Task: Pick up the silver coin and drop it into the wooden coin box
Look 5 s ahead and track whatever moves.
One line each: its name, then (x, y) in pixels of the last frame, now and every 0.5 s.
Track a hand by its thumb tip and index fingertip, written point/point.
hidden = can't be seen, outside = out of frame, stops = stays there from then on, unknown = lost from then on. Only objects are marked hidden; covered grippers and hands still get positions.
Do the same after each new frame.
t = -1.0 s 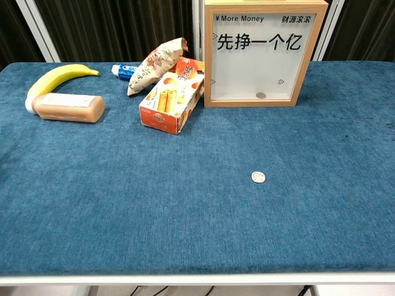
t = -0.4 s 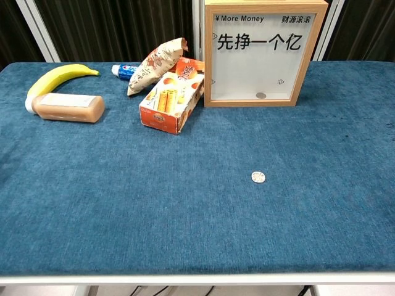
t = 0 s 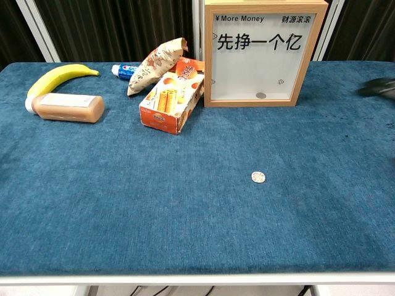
silver coin: (258, 177) (258, 177) (258, 177) (258, 177) (259, 178) (264, 179) (267, 180) (268, 180) (267, 180) (269, 168) hidden
five-fingered robot hand: (394, 154)/(357, 93) (299, 187)/(263, 136) (280, 189)/(256, 162) (272, 189)/(252, 168) (271, 188)/(255, 174) (269, 184)/(261, 178) (271, 183)/(261, 174) (270, 182)/(258, 170) (269, 181)/(265, 176) (271, 169)/(267, 166) outside

